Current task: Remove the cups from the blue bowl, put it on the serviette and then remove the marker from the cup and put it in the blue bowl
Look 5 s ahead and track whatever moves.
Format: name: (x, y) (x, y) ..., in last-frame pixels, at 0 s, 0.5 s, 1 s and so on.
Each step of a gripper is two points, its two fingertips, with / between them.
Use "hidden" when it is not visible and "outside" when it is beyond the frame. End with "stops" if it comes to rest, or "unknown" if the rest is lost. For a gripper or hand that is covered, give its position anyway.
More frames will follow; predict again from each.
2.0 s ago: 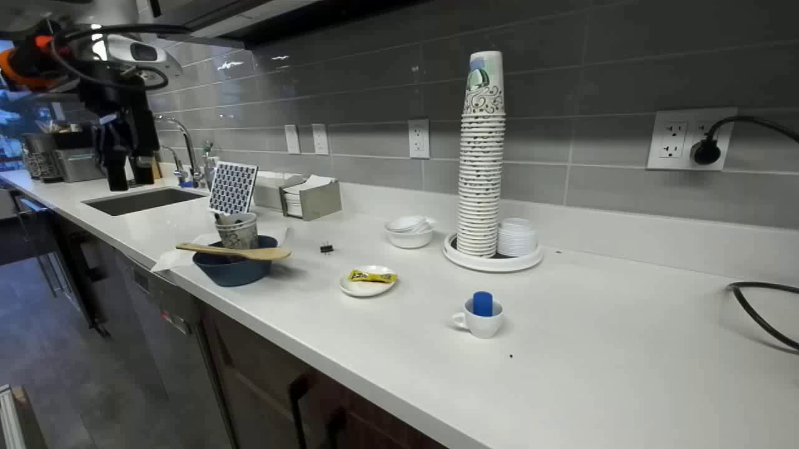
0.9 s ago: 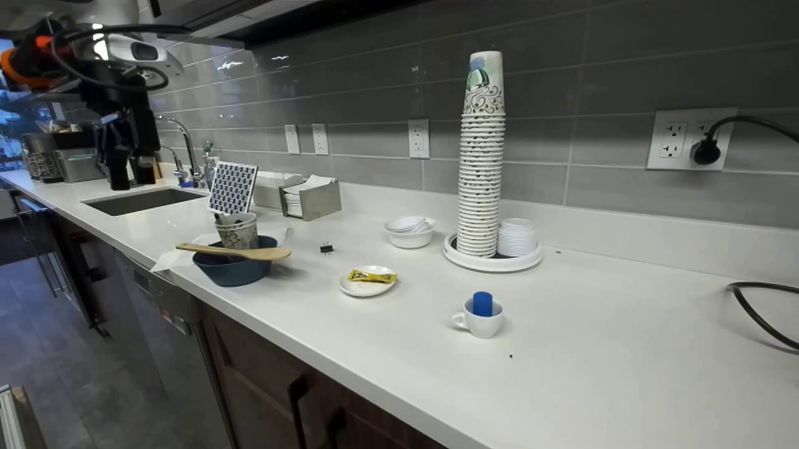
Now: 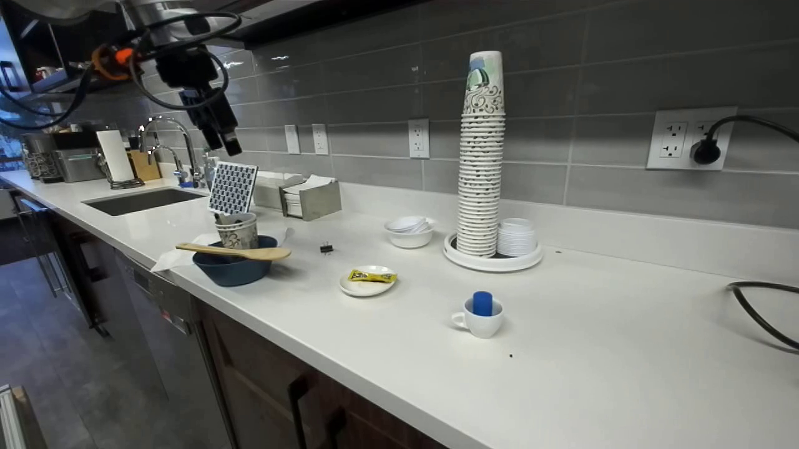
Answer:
patterned paper cups: (238, 241) (238, 241) (238, 241) (238, 241) (238, 241) (238, 241) (240, 241) (244, 232) (247, 209) (243, 185) (228, 185)
marker: (230, 237) (230, 237) (230, 237) (230, 237) (230, 237) (230, 237) (231, 236) (235, 228) (238, 205) (234, 181) (220, 183)
gripper: (237, 154)/(220, 149) (252, 162)/(233, 157) (252, 161)/(233, 156) (239, 172)/(217, 168) (248, 203)/(225, 198) (252, 224)/(235, 219) (252, 229)/(248, 228) (254, 221)/(253, 221) (257, 196)/(256, 196) (253, 166)/(252, 166) (238, 169)/(237, 169)

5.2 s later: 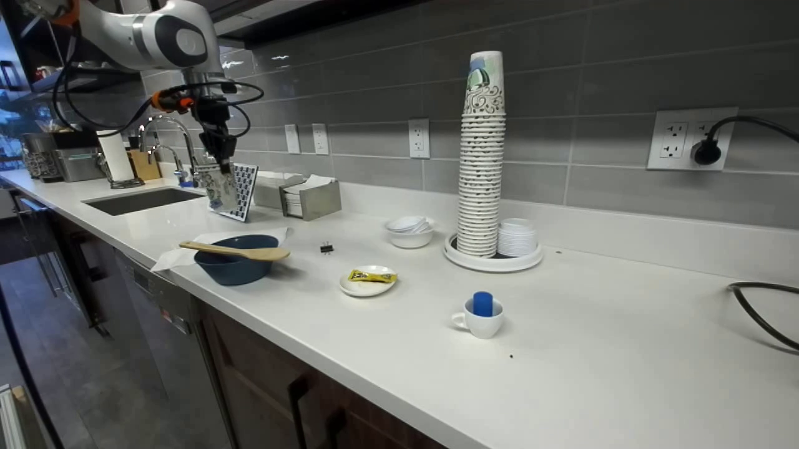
patterned paper cups: (221, 188) (219, 200) (218, 212) (218, 221) stops
marker: (213, 186) (212, 197) (211, 209) (212, 218) stops
gripper: (227, 173)/(226, 173) (209, 183)/(208, 183) (219, 200)/(217, 200) (232, 214)/(226, 212) (238, 186)/(221, 181) (196, 165)/(168, 155) (184, 165)/(153, 156) (187, 182)/(164, 173) (191, 191)/(165, 185) (199, 189)/(165, 189) (205, 187)/(170, 194)

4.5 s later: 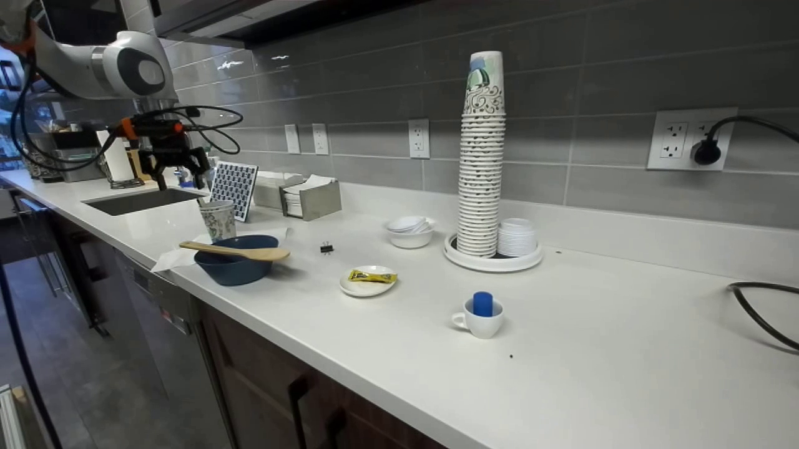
marker: (212, 218) (212, 218) (212, 218) (212, 218) (213, 217) (213, 213) (207, 191) (215, 167) (220, 194) (224, 225) (227, 247)
gripper: (200, 188)/(166, 190) (205, 188)/(170, 194) (207, 191)/(172, 198) (211, 202)/(186, 207) (205, 204)/(199, 206) (207, 198)/(203, 199) (202, 176)/(198, 177) (207, 144)/(202, 146) (211, 189)/(206, 189) (228, 212)/(225, 213) (242, 202)/(227, 204)

